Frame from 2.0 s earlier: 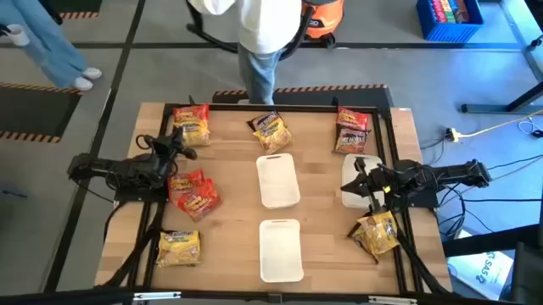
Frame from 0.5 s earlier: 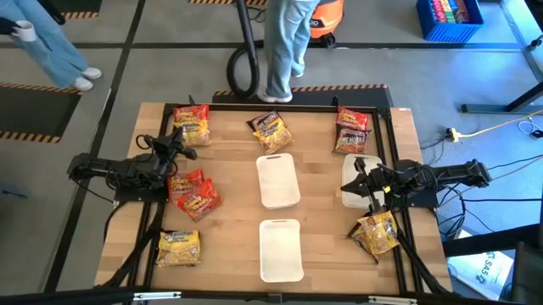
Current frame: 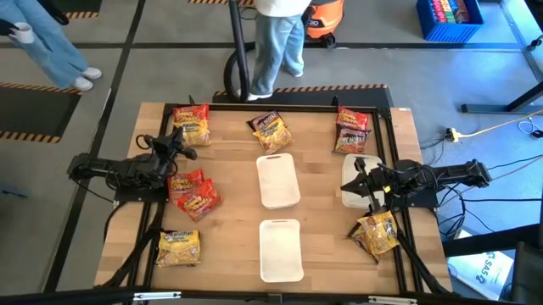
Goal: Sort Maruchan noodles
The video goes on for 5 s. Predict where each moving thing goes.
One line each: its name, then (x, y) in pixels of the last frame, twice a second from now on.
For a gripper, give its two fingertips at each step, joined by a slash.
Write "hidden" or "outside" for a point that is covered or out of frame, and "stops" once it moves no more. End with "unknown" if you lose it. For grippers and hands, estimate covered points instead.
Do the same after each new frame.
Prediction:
robot's left gripper: (183, 127)/(183, 127) (197, 134)/(197, 134) (206, 139)/(206, 140) (213, 130)/(213, 130) (212, 118)/(212, 119) (205, 98)/(205, 98) (208, 91)/(208, 91) (201, 107)/(208, 111) (193, 118)/(200, 123) (191, 118)/(196, 125) (191, 123)/(196, 130)
robot's right gripper: (341, 190)/(341, 190) (339, 171)/(339, 171) (340, 164)/(340, 164) (338, 156)/(338, 156) (338, 140)/(338, 140) (335, 142)/(335, 142) (335, 143)/(335, 142) (335, 143)/(335, 143) (334, 147)/(334, 147) stops

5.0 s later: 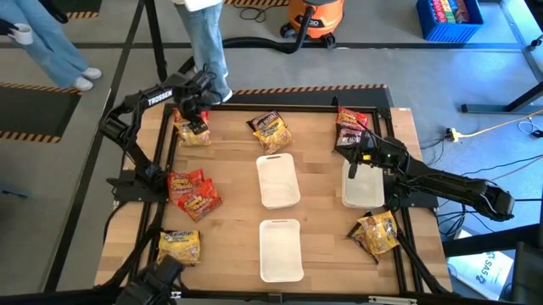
yellow Maruchan noodle packet: (193, 130) (196, 136) (200, 140) (207, 141) (218, 138) (229, 134) (240, 130) (258, 134) (268, 146) (276, 159) (275, 160)
robot's left gripper: (191, 123)/(196, 130) (196, 130)/(198, 134) (200, 134)/(200, 134) (210, 135)/(210, 135) (218, 135)/(218, 135) (225, 132)/(225, 132) (236, 124)/(236, 124) (254, 130)/(254, 130) (270, 145)/(270, 145) (274, 155)/(274, 155) (273, 153)/(273, 153)

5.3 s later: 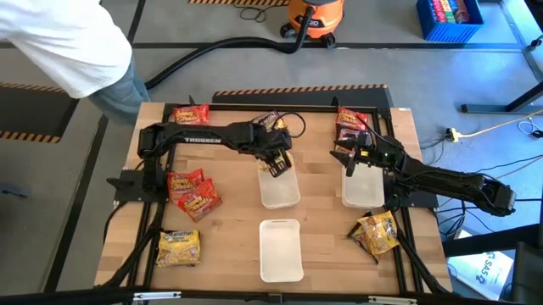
yellow Maruchan noodle packet: (275, 160) (275, 159) (276, 159) (276, 160) (277, 161) (277, 162) (277, 167) (278, 174) (278, 180) stops
robot's left gripper: (274, 154)/(274, 154) (273, 156)/(273, 156) (272, 156)/(272, 156) (274, 155)/(275, 157) (274, 147)/(277, 153) (275, 145)/(278, 151) (273, 146)/(276, 153) (273, 174)/(274, 182) (270, 174)/(270, 181) (263, 173)/(264, 180) (262, 171)/(263, 178)
robot's right gripper: (330, 151)/(333, 142) (330, 150)/(334, 142) (330, 151)/(334, 142) (330, 151)/(334, 142) (330, 151)/(334, 142) (330, 151)/(334, 142) (330, 151)/(334, 142) (329, 153)/(333, 144) (326, 155)/(328, 146) (298, 165)/(299, 153) (282, 177)/(283, 166)

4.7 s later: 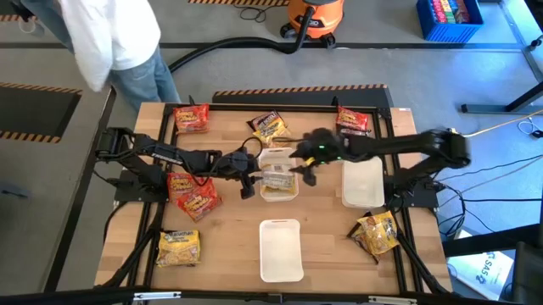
yellow Maruchan noodle packet: (278, 180) (279, 180) (278, 180) (278, 179) (278, 179) (277, 184) (278, 185) (286, 172) (294, 167) stops
robot's left gripper: (261, 171)/(263, 178) (262, 171)/(263, 178) (262, 171)/(263, 177) (262, 171)/(263, 177) (262, 171)/(263, 177) (261, 170)/(263, 177) (262, 169)/(264, 176) (269, 166)/(270, 173) (268, 163)/(270, 170) (271, 161)/(272, 172) (279, 159)/(278, 169)
robot's right gripper: (288, 171)/(288, 159) (283, 181)/(283, 170) (283, 177)/(283, 174) (282, 175)/(282, 172) (286, 181)/(287, 170) (285, 182)/(285, 178) (285, 179)/(285, 179) (290, 163)/(290, 163) (296, 158)/(296, 158) stops

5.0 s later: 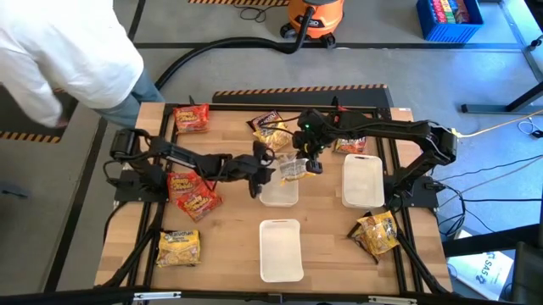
yellow Maruchan noodle packet: (295, 167) (295, 167) (297, 166) (299, 165) (300, 163) (295, 150) (294, 149) (293, 149) (292, 148) (290, 149) (287, 150)
robot's left gripper: (278, 159)/(277, 169) (284, 161)/(282, 170) (289, 160)/(289, 167) (290, 166)/(290, 167) (290, 159)/(290, 159) (283, 146)/(283, 146) (283, 146)/(283, 146) (283, 145)/(283, 145) (284, 145)/(284, 145) (285, 147)/(285, 147) (273, 140)/(275, 145)
robot's right gripper: (296, 159)/(296, 159) (295, 158)/(295, 158) (295, 158)/(295, 158) (295, 158)/(295, 158) (312, 153)/(312, 144) (312, 151)/(313, 140) (309, 152)/(309, 140) (302, 161)/(301, 139) (292, 158)/(292, 138) (287, 157)/(287, 142) (288, 154)/(288, 147)

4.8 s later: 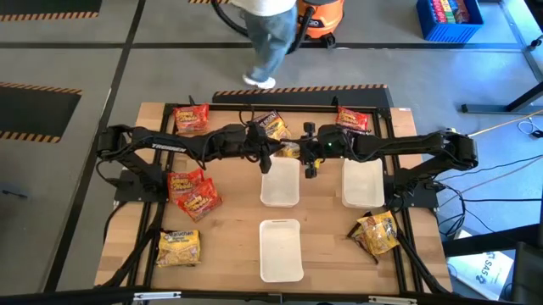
yellow Maruchan noodle packet: (289, 149) (283, 152) (277, 155) (280, 157) (286, 160) stops
robot's left gripper: (283, 143)/(284, 146) (257, 158)/(258, 162) (259, 173)/(259, 178) (259, 176)/(260, 181) (259, 175)/(260, 180) (259, 175)/(260, 180) (259, 176)/(260, 181) (259, 177)/(260, 181) (259, 174)/(260, 179) (256, 147)/(259, 152) (249, 120)/(256, 127)
robot's right gripper: (287, 154)/(287, 147) (286, 158)/(285, 151) (279, 164)/(280, 158) (279, 169)/(280, 163) (282, 170)/(283, 163) (284, 170)/(285, 163) (284, 173)/(286, 161) (283, 166)/(286, 154) (291, 162)/(292, 149) (293, 143)/(295, 133) (290, 137)/(292, 128)

